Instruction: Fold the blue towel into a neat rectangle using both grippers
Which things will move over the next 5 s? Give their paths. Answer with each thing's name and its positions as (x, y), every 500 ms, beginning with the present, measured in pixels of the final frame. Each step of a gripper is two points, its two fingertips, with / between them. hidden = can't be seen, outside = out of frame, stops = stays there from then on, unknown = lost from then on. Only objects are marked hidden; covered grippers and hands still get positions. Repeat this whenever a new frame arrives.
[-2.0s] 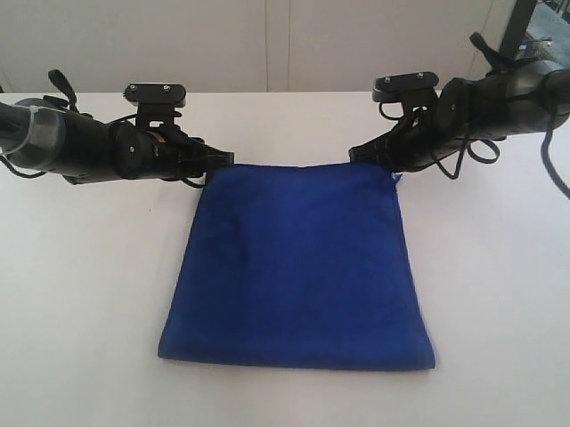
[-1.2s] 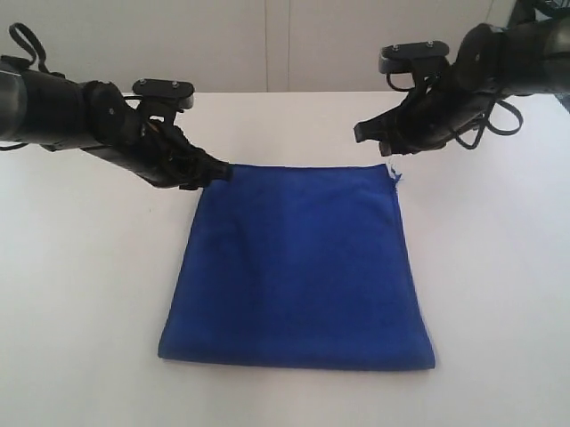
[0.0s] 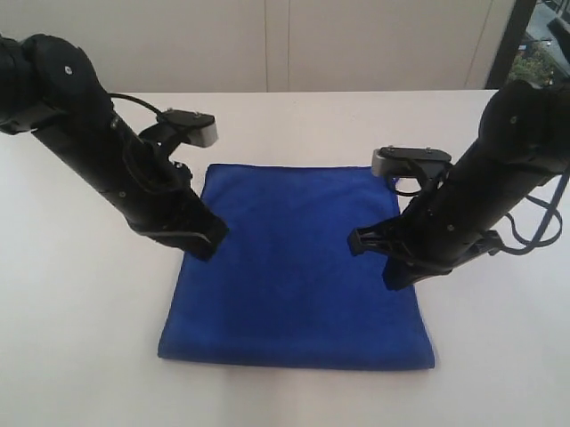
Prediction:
blue towel: (297, 270) (297, 270) (297, 270) (297, 270) (297, 270) (297, 270) (297, 270) (297, 270) (295, 272) (297, 290) (270, 298)
robot's left gripper: (208, 249)/(210, 250) (198, 298)/(201, 300) (192, 329)/(195, 330) (185, 345)/(188, 347) (191, 303)/(193, 305) (186, 319)/(183, 341) (177, 334)/(168, 372) (176, 340)/(167, 378) (179, 359)/(178, 366) (166, 368)/(165, 375) (133, 374)/(133, 380)
robot's right gripper: (387, 284)/(387, 284) (391, 327)/(391, 327) (397, 342)/(397, 342) (397, 345)/(397, 345) (402, 313)/(402, 313) (415, 358)/(419, 338) (415, 363)/(418, 330) (415, 380)/(417, 344) (415, 367)/(415, 362) (425, 383)/(425, 381) (425, 341)/(425, 338)

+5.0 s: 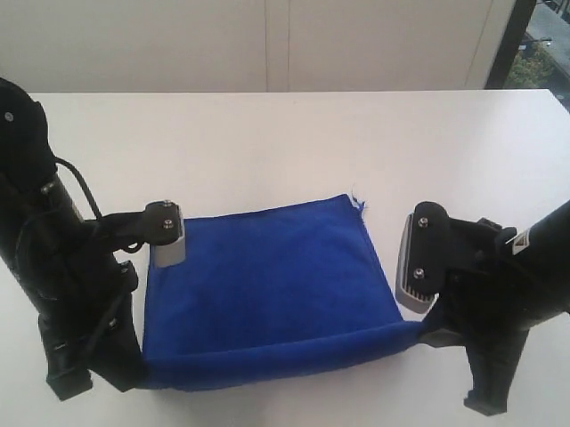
blue towel: (270, 298) (266, 285) (266, 269) (263, 252) (262, 247) (263, 254) (264, 255) (265, 256) (270, 259) stops
robot's left gripper: (133, 374)/(133, 380) (157, 320)/(160, 326) (161, 248)/(166, 251) (162, 204)/(167, 207) (165, 208)/(170, 210) (152, 201)/(183, 217) (153, 205)/(182, 220) (182, 200)/(184, 201) (192, 255)/(195, 256) (192, 254)/(195, 255) (198, 263)/(200, 263)
robot's right gripper: (425, 341)/(425, 338) (394, 252)/(395, 250) (371, 215)/(372, 213) (356, 187)/(357, 186) (353, 187)/(355, 186) (343, 192)/(365, 172) (341, 189)/(361, 176) (367, 201)/(367, 201) (366, 264)/(366, 264) (375, 276)/(375, 276) (360, 231)/(361, 231)

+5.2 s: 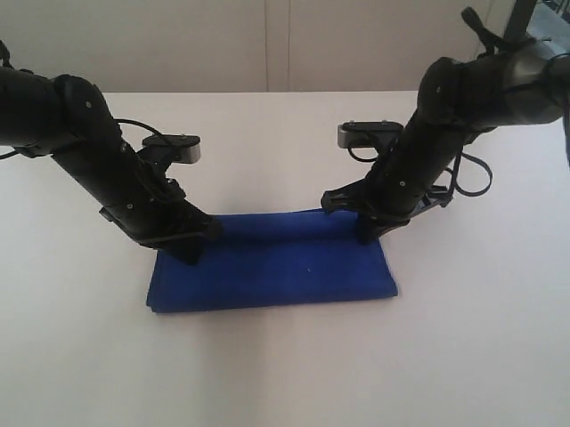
blue towel: (272, 261) (272, 259) (272, 255) (272, 253) (272, 253) (272, 253) (280, 251) (287, 249) stops
robot's left gripper: (198, 263)/(200, 263) (199, 276)/(201, 276) (199, 276)/(201, 277) (199, 270)/(201, 271) (145, 214)/(148, 214) (141, 231)/(144, 231) (141, 232)/(144, 233) (142, 232)/(144, 233) (142, 232)/(145, 232) (74, 241)/(77, 241) outside
robot's right gripper: (358, 239)/(358, 239) (350, 236)/(350, 236) (342, 192)/(342, 192) (349, 177)/(349, 177) (363, 212)/(363, 212) (357, 223)/(357, 223) (370, 229)/(370, 229) (378, 237)/(378, 237) (377, 233)/(378, 233) (448, 194)/(448, 194) (555, 131)/(555, 131)

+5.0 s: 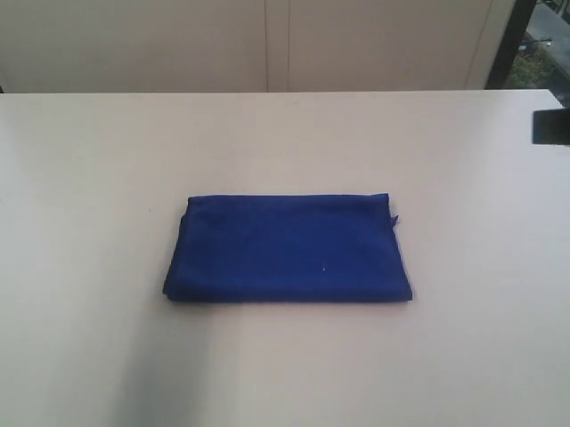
robot's right gripper: (555, 131)/(555, 131) outside outside outside outside outside outside outside stops

